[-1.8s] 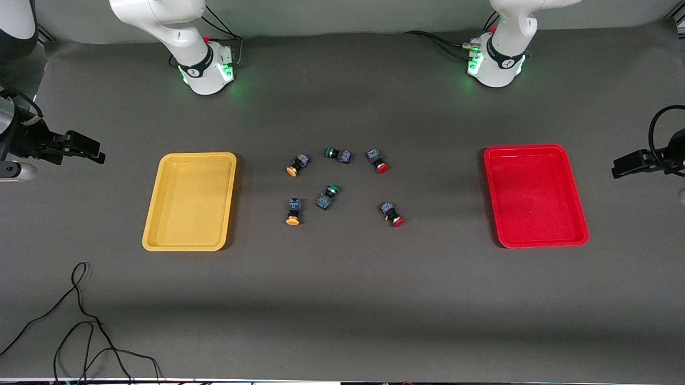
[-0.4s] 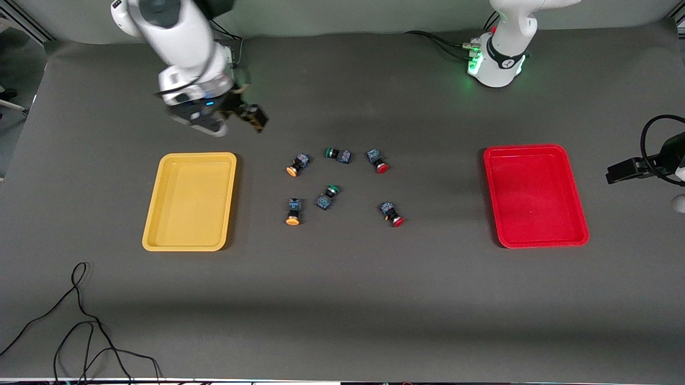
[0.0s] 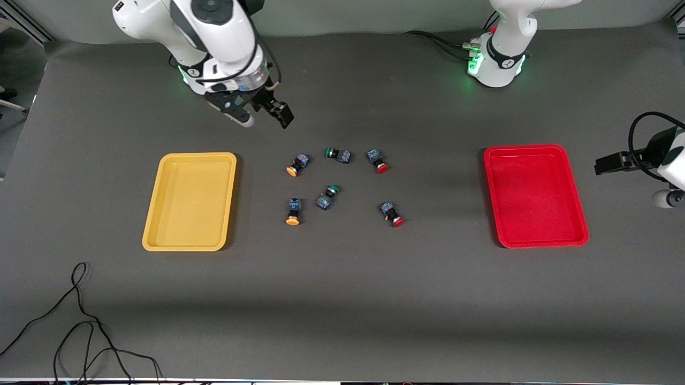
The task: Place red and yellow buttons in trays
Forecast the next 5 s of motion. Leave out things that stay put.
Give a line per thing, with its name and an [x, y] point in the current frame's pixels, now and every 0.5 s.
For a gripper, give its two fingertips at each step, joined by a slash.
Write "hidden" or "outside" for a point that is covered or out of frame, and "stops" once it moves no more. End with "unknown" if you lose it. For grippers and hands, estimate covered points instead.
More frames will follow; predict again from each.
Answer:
yellow push button: [298, 165] [298, 165] [298, 165] [298, 165] [297, 165] [284, 170] [225, 180] [178, 194] [171, 202] [177, 205] [177, 205]
red push button: [377, 160] [377, 160] [377, 160] [377, 160] hidden hidden hidden [451, 164] [481, 166] [518, 169] hidden
robot's left gripper: [597, 170]/[641, 165] [541, 168]/[580, 163] [467, 173]/[502, 174] [420, 177]/[452, 173] [368, 165]/[392, 152] [368, 163]/[387, 151] [373, 162]/[383, 156] [416, 164]/[428, 158] [504, 173]/[518, 170] [509, 170]/[523, 168] [496, 180]/[528, 177]
robot's right gripper: [260, 110]/[286, 126] [272, 122]/[296, 137] [283, 145]/[303, 160] [288, 151]/[308, 165] [295, 158]/[303, 164] [287, 161]/[296, 167] [222, 168]/[235, 172] [161, 188]/[174, 188] [168, 196]/[179, 196] [168, 202]/[185, 201] [172, 203]/[202, 203]

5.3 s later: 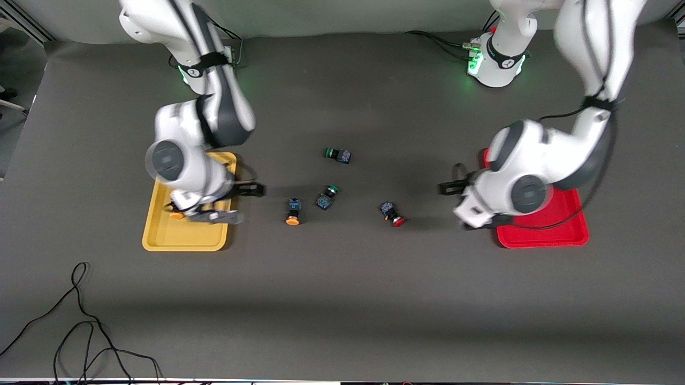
yellow push button: [293, 212] [293, 212] [293, 212] [293, 212] [291, 212] [268, 214] [213, 207] [206, 202] stops
red push button: [392, 214] hidden hidden hidden hidden hidden [530, 196] [537, 198] stops
robot's left gripper: [449, 186]/[480, 182] [393, 222]/[419, 212] [379, 221]/[404, 211] [387, 215]/[397, 210] [396, 207]/[407, 203] [472, 190]/[487, 188] [527, 204]/[541, 203] [533, 200]/[545, 200] [529, 196]/[553, 196] [548, 193]/[584, 194] [561, 157]/[605, 156]
robot's right gripper: [226, 193]/[256, 194] [268, 189]/[297, 188] [265, 201]/[292, 204] [279, 208]/[305, 210] [290, 210]/[303, 212] [267, 212]/[277, 213] [200, 205]/[210, 203] [202, 202]/[212, 200] [183, 207]/[210, 205] [149, 195]/[181, 196] [135, 184]/[171, 185]

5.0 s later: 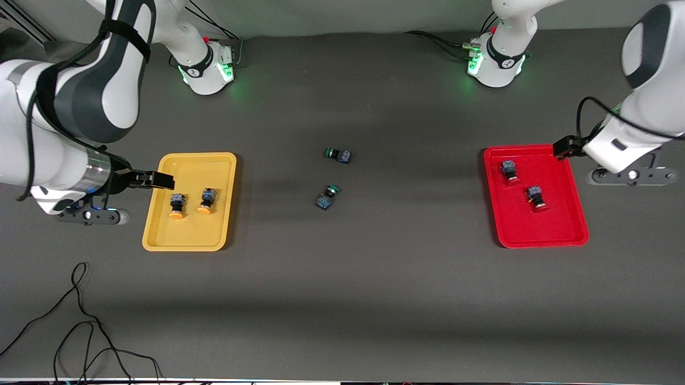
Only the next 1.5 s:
robot's left gripper: [561, 157]/[605, 156] [600, 142]/[646, 143] [594, 128]/[640, 130] [596, 127]/[643, 129]
robot's right gripper: [136, 184]/[171, 185] [105, 182]/[142, 185] [87, 166]/[121, 168] [70, 160]/[107, 163]

